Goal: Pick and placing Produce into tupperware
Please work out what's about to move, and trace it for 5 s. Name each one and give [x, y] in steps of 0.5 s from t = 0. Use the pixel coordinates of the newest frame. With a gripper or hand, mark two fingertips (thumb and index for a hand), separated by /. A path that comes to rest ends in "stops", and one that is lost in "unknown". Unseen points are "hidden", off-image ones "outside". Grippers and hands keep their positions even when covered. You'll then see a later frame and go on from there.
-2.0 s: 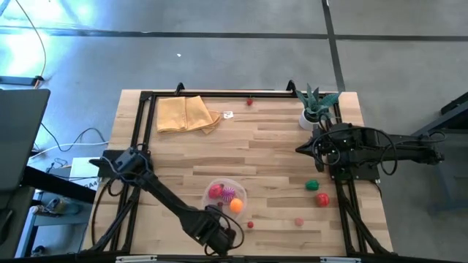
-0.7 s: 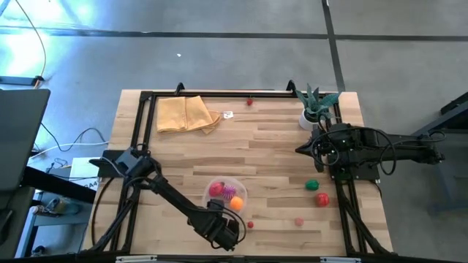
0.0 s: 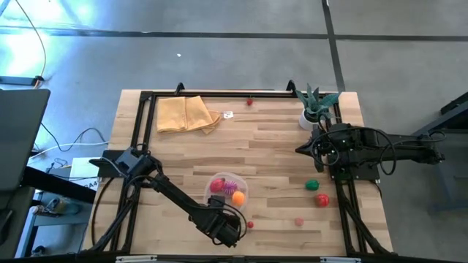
robot's left gripper: [213, 216]/[222, 219] [215, 216]/[224, 219] [215, 217]/[223, 220] [215, 217]/[224, 220] [217, 218]/[222, 219] [217, 217]/[222, 219] [214, 220]/[220, 222] [214, 201]/[220, 203] [217, 197]/[223, 200] [216, 200]/[222, 203] [216, 201]/[222, 203]

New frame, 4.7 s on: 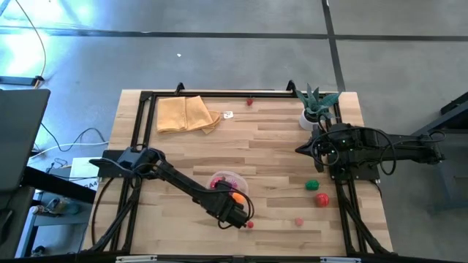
robot's left gripper: [216, 201]/[221, 203] [216, 201]/[222, 203] [217, 201]/[222, 203] [218, 200]/[223, 203] [218, 200]/[224, 203] [217, 199]/[223, 202] [219, 193]/[225, 197] [231, 180]/[235, 187] [248, 173]/[248, 181] [251, 174]/[251, 176] [268, 196]/[268, 196]

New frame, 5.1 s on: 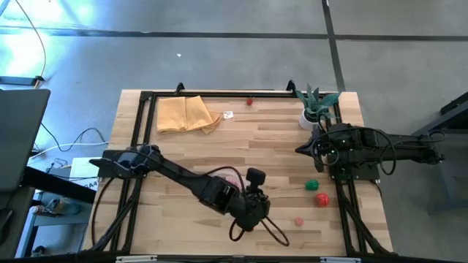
robot's left gripper: [268, 195]/[268, 195] [270, 177]/[270, 177] [278, 180]/[278, 181] [246, 171]/[246, 171] [197, 166]/[197, 166] [182, 166]/[182, 166] stops

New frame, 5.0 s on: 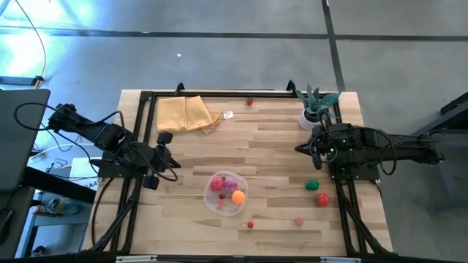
human hand: outside outside outside outside outside [247, 258]/[256, 254] [248, 256]/[257, 254] [246, 257]/[255, 257] outside outside [238, 256]/[248, 259]
robot's right gripper: [295, 149]/[295, 149] [290, 135]/[290, 135] [270, 84]/[270, 83] [256, 60]/[256, 60] [249, 95]/[249, 95] [248, 101]/[248, 101] [250, 99]/[250, 99] [250, 99]/[251, 99] [248, 102]/[253, 101] [246, 105]/[254, 103] [244, 103]/[252, 102]

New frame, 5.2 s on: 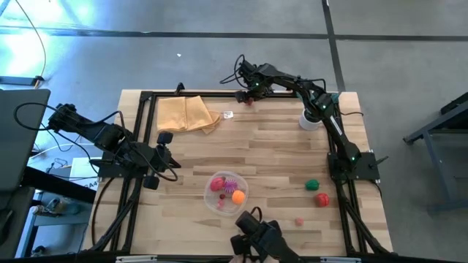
robot's right gripper: [245, 104]/[253, 102] [245, 104]/[253, 103] [244, 104]/[252, 102] [246, 103]/[252, 102] [246, 103]/[251, 102] [245, 102]/[249, 101] [241, 110]/[245, 106] [234, 154]/[237, 147] [235, 184]/[238, 178] [237, 193]/[238, 187] [239, 190]/[241, 184]

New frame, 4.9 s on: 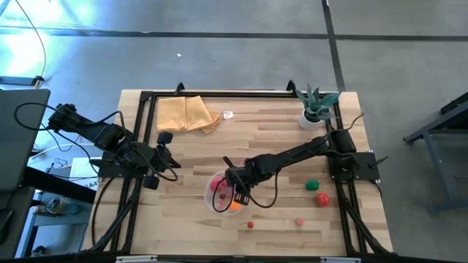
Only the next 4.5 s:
robot's right gripper: [239, 190]/[241, 184] [239, 191]/[241, 183] [239, 190]/[241, 182] [252, 185]/[255, 176] [273, 181]/[280, 173] [272, 192]/[276, 184] [265, 227]/[266, 217] [259, 227]/[260, 218] [254, 230]/[254, 221] [251, 229]/[251, 219]

